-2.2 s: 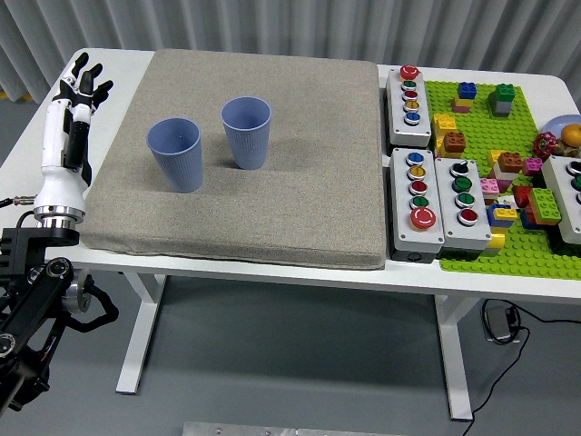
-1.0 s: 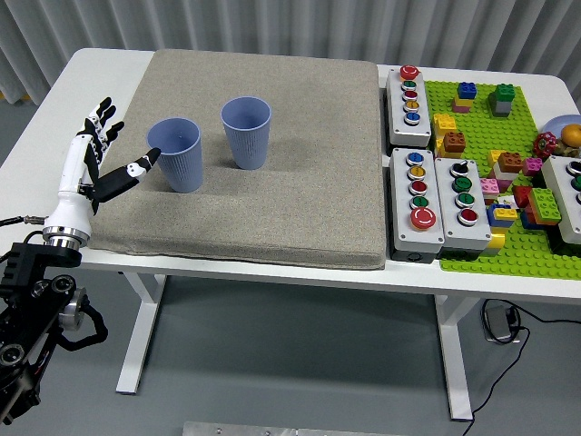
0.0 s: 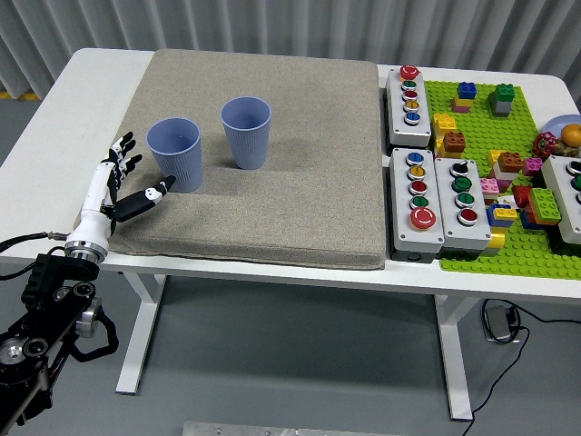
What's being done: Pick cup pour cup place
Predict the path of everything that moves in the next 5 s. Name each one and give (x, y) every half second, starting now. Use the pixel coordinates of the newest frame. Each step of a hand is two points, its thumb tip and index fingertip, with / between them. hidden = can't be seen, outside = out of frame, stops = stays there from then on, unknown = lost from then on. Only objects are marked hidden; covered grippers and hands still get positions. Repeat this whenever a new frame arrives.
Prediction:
white and black robot hand: (173, 178)/(131, 134) (180, 171)/(139, 126) (188, 165)/(147, 120) (195, 162)/(156, 117) (200, 161)/(162, 116) (201, 157)/(163, 115) (201, 154)/(162, 113) (202, 154)/(165, 115) (202, 156)/(171, 122) (202, 157)/(173, 127) (201, 153)/(171, 120)

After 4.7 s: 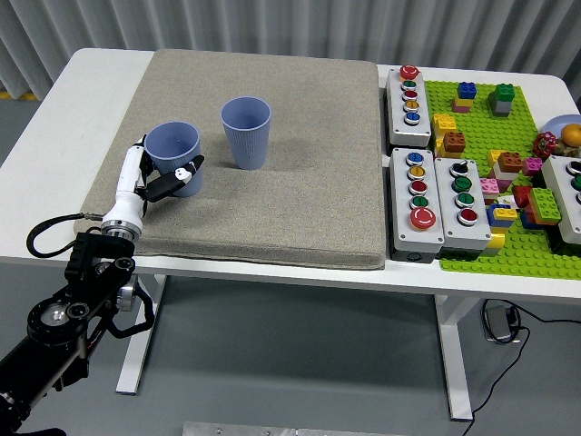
blue ribbed plastic cup: (175, 157) (172, 147) (177, 105) (191, 84) (204, 83) (210, 82) (208, 81) (208, 80) (209, 79) (213, 79) (215, 80)
white and black robot hand: (202, 157)/(173, 128) (200, 150)/(170, 115) (203, 122)/(175, 73) (216, 109)/(192, 54) (226, 111)/(210, 53) (228, 112)/(220, 53) (224, 111)/(220, 52) (221, 110)/(222, 52) (221, 108)/(226, 51) (223, 107)/(232, 52) (223, 107)/(237, 53)

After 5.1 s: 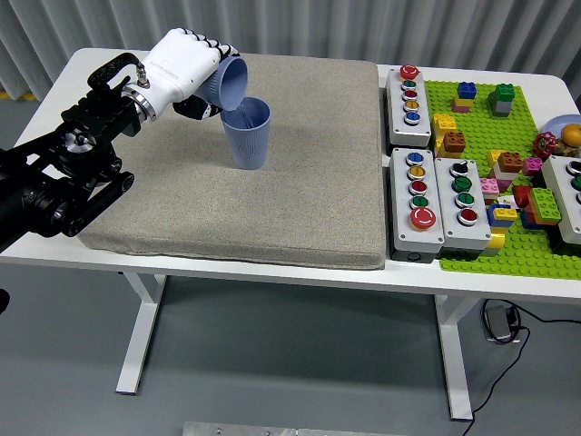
blue ribbed plastic cup: (215, 80) (216, 79) (217, 77) (207, 63) (176, 52) (153, 87) (166, 136) (179, 154) (181, 161) stops
white and black robot hand: (222, 107)/(238, 54) (222, 105)/(240, 53) (222, 103)/(242, 52) (223, 90)/(221, 31) (204, 71)/(169, 20) (186, 93)/(141, 56) (197, 139)/(158, 106) (208, 156)/(173, 125) (209, 162)/(175, 133) stops

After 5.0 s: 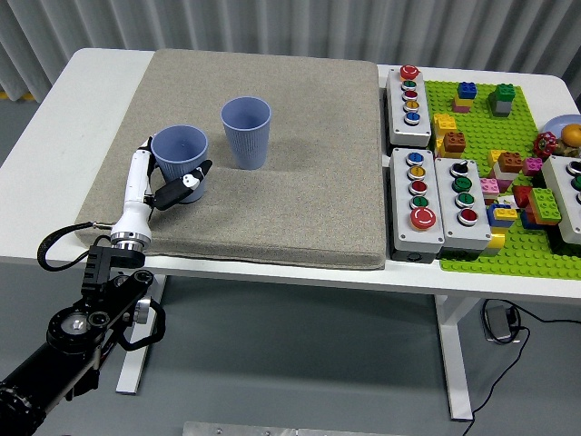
white and black robot hand: (211, 163)/(175, 133) (207, 170)/(172, 141) (210, 170)/(172, 131) (210, 165)/(164, 124) (207, 161)/(163, 117) (176, 134)/(133, 100) (118, 104)/(98, 91) (74, 90)/(88, 90) (58, 81)/(78, 78) (44, 64)/(58, 56) (40, 61)/(54, 54)

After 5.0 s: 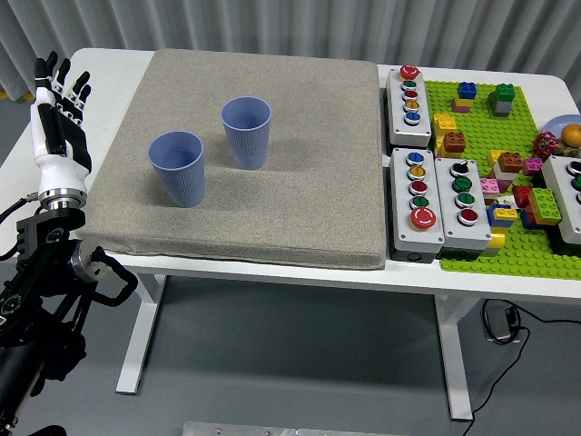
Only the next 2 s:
white and black robot hand: (40, 61)/(54, 54) (25, 59)/(40, 53) (25, 62)/(40, 55) (35, 60)/(51, 53) (11, 56)/(25, 51)

